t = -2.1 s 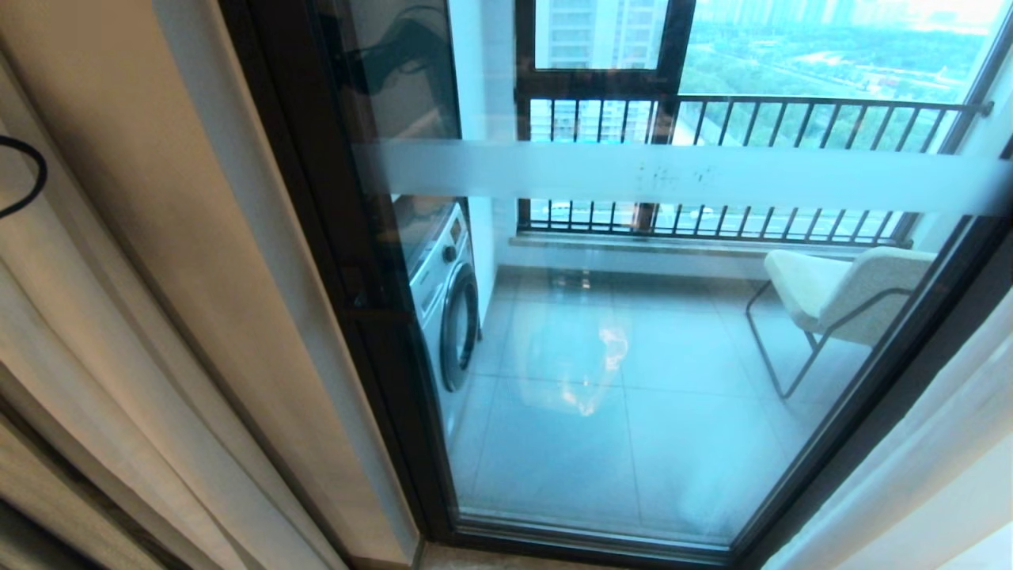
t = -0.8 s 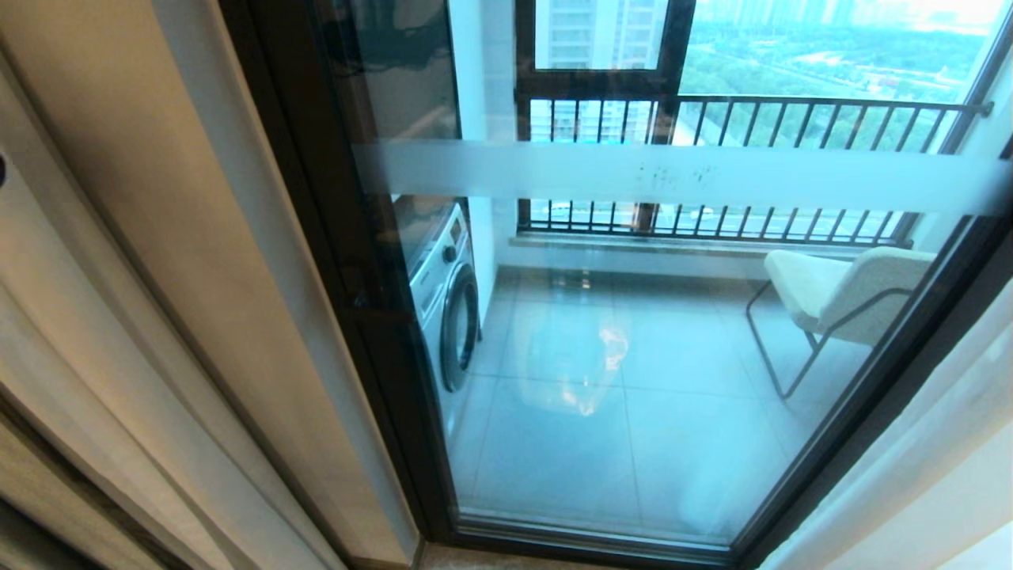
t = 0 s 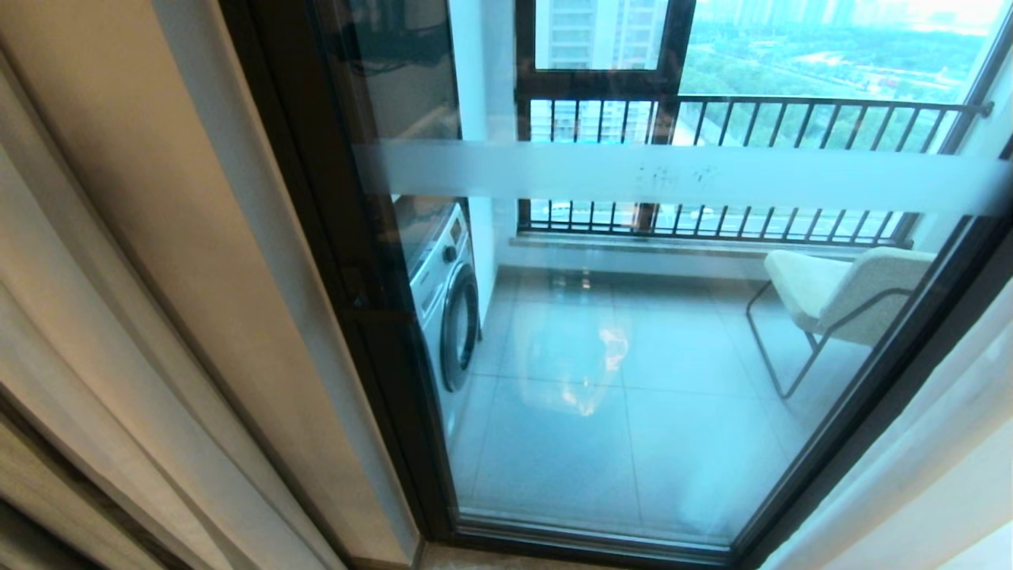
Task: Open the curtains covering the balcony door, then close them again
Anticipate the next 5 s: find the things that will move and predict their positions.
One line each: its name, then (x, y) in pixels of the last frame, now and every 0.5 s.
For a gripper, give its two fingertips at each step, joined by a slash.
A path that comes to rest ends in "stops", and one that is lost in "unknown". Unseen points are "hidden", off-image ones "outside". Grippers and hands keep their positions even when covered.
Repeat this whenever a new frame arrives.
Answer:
white sheer curtain: (111, 377) (111, 377) (111, 377) (111, 377) (111, 377) (110, 374) (109, 371) (108, 367) (107, 362) (106, 356) (107, 341)

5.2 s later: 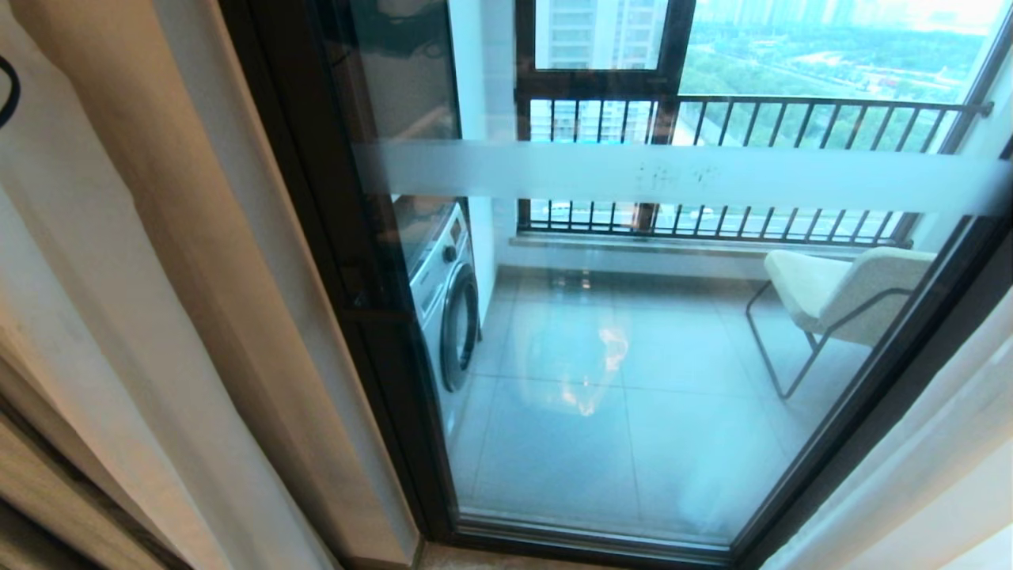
white sheer curtain: (108, 332) (109, 324) (113, 315) (123, 306) (135, 299) (149, 295) (153, 293) (151, 293) (142, 292) stops

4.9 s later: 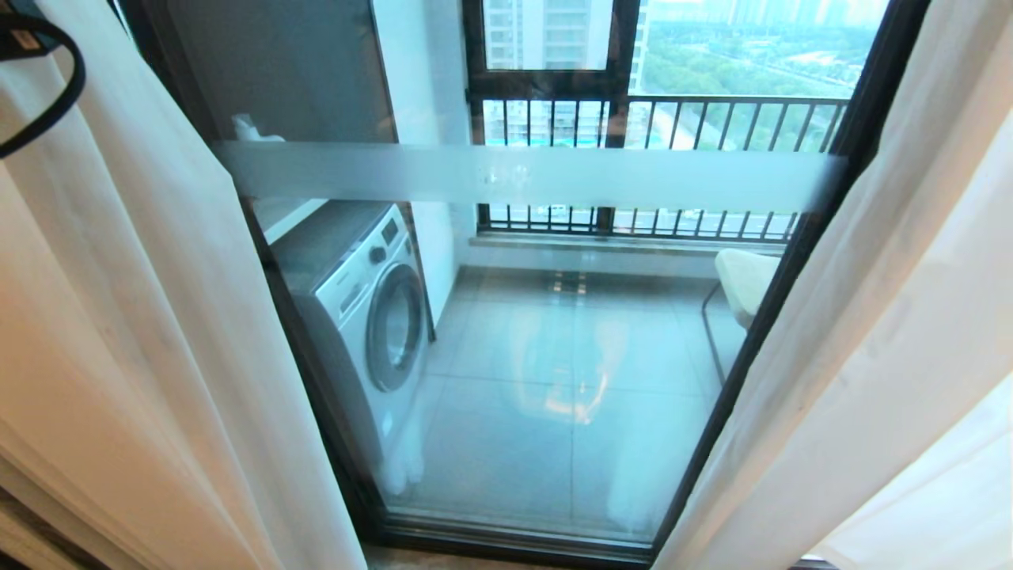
white sheer curtain: (142, 298) (144, 305) (146, 311) (148, 314) (155, 314) (167, 313) (184, 298) (205, 284) (237, 276) (276, 274) (321, 276)

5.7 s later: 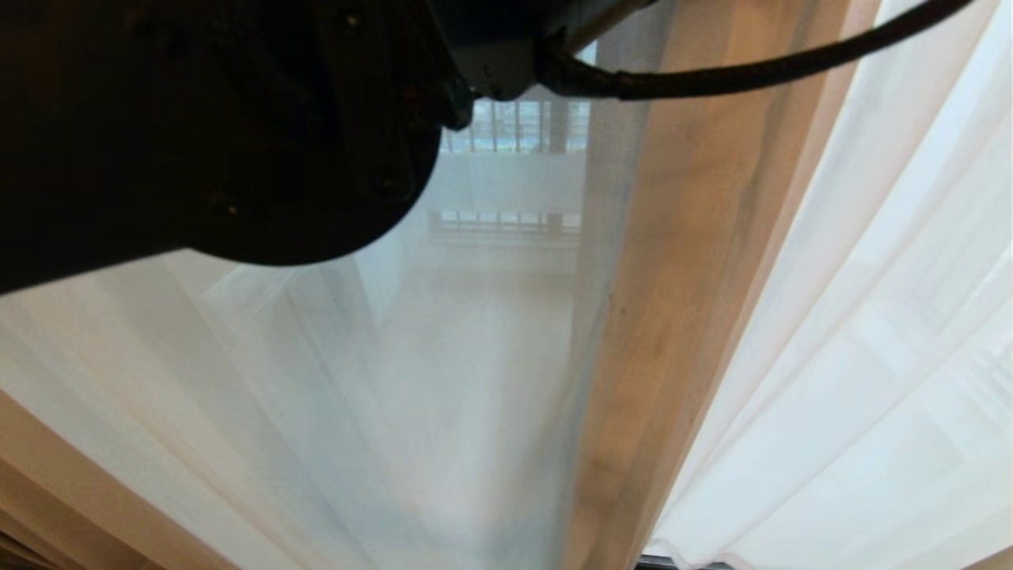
white sheer curtain: (380, 277) (439, 277) (484, 280) (483, 282) (426, 280) (337, 277) (279, 277) (267, 277) (290, 277) (316, 277) (333, 277)
robot's left gripper: outside outside outside outside outside outside (472, 91)/(477, 91) (466, 138)/(471, 139) (551, 94)/(559, 94) (600, 97)/(610, 97) (658, 214)/(668, 216)

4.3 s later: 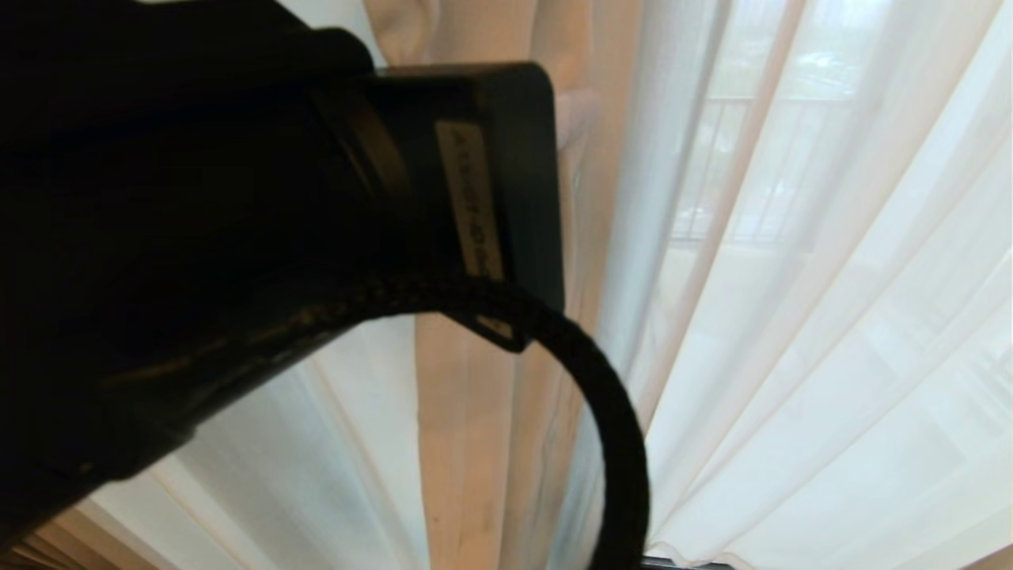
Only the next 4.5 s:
white sheer curtain: (309, 277) (325, 277) (342, 277) (357, 277) (371, 277) (356, 277) (327, 277) (297, 278) (263, 278) (235, 281)
robot's left gripper: (581, 86)/(590, 86) (626, 149)/(636, 150) (682, 276)/(690, 278) (732, 294)/(740, 297) (737, 309)/(744, 312) (694, 308)/(736, 322) (637, 294)/(759, 334) (557, 273)/(695, 317) (443, 274)/(527, 299) (343, 276)/(347, 278)

